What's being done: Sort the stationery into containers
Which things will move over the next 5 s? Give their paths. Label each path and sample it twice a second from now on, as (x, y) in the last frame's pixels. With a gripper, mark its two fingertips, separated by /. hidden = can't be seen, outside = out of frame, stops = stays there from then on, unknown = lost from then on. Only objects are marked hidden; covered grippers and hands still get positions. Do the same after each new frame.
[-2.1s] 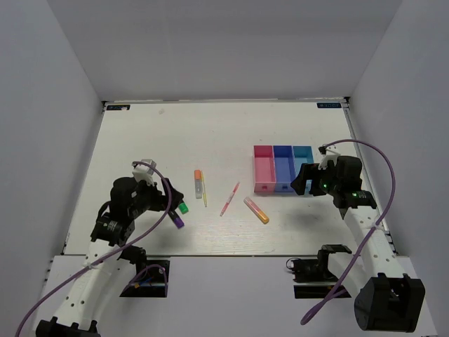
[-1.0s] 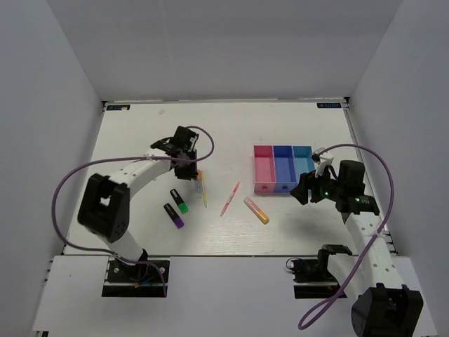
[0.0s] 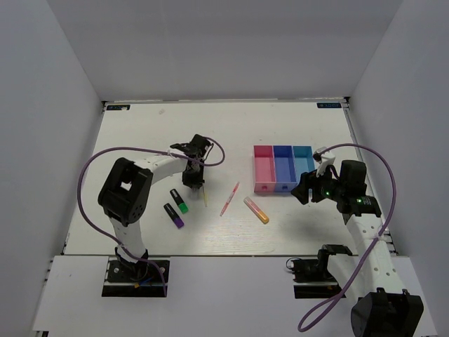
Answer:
grey highlighter with orange cap: (196, 183) (226, 172) (260, 158) (263, 166) (266, 171) (267, 172) (267, 172) (267, 172) hidden hidden hidden
pink and orange highlighter: (256, 210) (256, 210) (256, 210) (256, 210) (256, 210) (256, 210) (256, 210) (256, 213) (257, 200) (257, 170) (257, 166)
robot's left gripper: (193, 187)/(197, 187) (197, 175)/(202, 175) (258, 161)/(263, 161) (262, 166)/(268, 165) (261, 166)/(261, 166) (166, 207)/(187, 204) (158, 215)/(179, 211) (158, 215)/(179, 209) (162, 213)/(180, 205) (164, 217)/(174, 211) (164, 224)/(173, 218)
robot's right gripper: (292, 191)/(305, 184) (296, 189)/(300, 187) (297, 189)/(298, 188) (292, 192)/(303, 186) (292, 193)/(294, 191) (266, 212)/(270, 206) (259, 216)/(265, 206) (256, 215)/(258, 211) (253, 213)/(255, 209) (261, 173)/(264, 170) (261, 160)/(265, 158)

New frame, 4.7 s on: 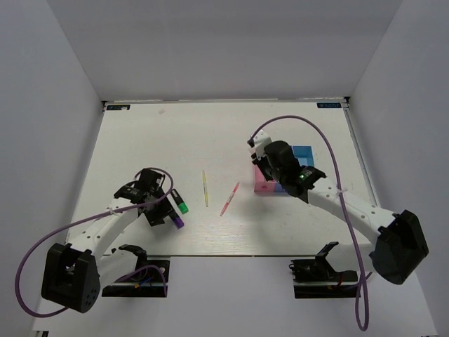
pink and orange highlighter: (257, 161) (258, 168) (258, 171) stops
black marker with purple cap: (174, 216) (174, 216) (174, 215) (173, 215) (172, 215) (197, 195) (258, 160) (284, 158) (285, 168) (285, 175) (285, 176)
robot's left gripper: (164, 221)/(173, 215) (164, 224)/(173, 217) (168, 222)/(176, 216) (169, 221)/(178, 214) (171, 220)/(176, 216) (180, 202)/(187, 200) (260, 161)/(266, 160) (285, 163)/(291, 162) (282, 167)/(289, 165) (275, 170)/(275, 170) (177, 191)/(192, 185)
robot's right gripper: (261, 165)/(265, 162) (262, 162)/(267, 160) (260, 166)/(273, 161) (264, 168)/(277, 164) (269, 167)/(282, 164) (285, 166)/(287, 166) (314, 163)/(315, 163) (320, 164)/(323, 164) (318, 164)/(326, 164) (316, 165)/(327, 165) (313, 166)/(322, 166)

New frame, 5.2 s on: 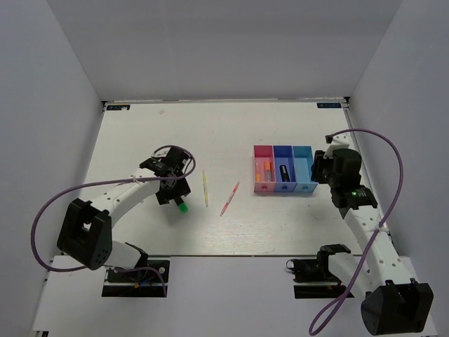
black marker with green cap: (179, 201) (179, 201) (188, 196) (243, 173) (262, 172) (280, 171) (286, 171) stops
robot's left gripper: (169, 201)/(184, 195) (174, 207)/(183, 202) (177, 206)/(183, 204) (254, 172)/(261, 172) (291, 168)/(297, 168) (285, 166)/(295, 165) (273, 167)/(273, 167) (196, 185)/(204, 183) (198, 190)/(205, 189) (201, 191)/(206, 190) (206, 191)/(207, 191)
robot's right gripper: (313, 167)/(322, 167) (312, 167)/(321, 167) (307, 168)/(325, 167) (310, 168)/(314, 168) (313, 169)/(317, 169) (313, 169)/(321, 169) (314, 169)/(314, 169) (302, 174)/(307, 173) (301, 175)/(306, 174) (301, 175)/(306, 174) (294, 177)/(312, 173)

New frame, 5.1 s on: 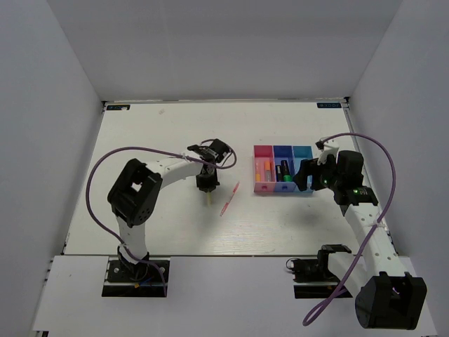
thin yellow pen: (208, 187) (286, 156) (303, 156) (303, 170) stops
thin pink pen: (229, 199) (229, 199) (229, 199) (229, 199) (229, 199) (229, 199) (229, 198) (228, 197) (232, 199) (293, 164) (307, 155)
robot's left gripper: (208, 191)/(209, 190) (284, 157)/(285, 157) (304, 160)/(305, 159) (302, 160)/(306, 158) (275, 167)/(276, 167) (226, 203)/(232, 205) (224, 201)/(230, 203) (225, 201)/(227, 202) (227, 206)/(228, 206) (299, 166)/(300, 166) (307, 162)/(308, 162)
robot's right gripper: (295, 177)/(311, 173) (320, 170)/(320, 170) (330, 168)/(330, 168) (331, 169)/(332, 169) (323, 171)/(323, 171) (317, 174)/(317, 174) (315, 174)/(316, 174) (315, 174)/(316, 174) (311, 175)/(318, 175) (325, 174)/(325, 174) (330, 172)/(330, 172)

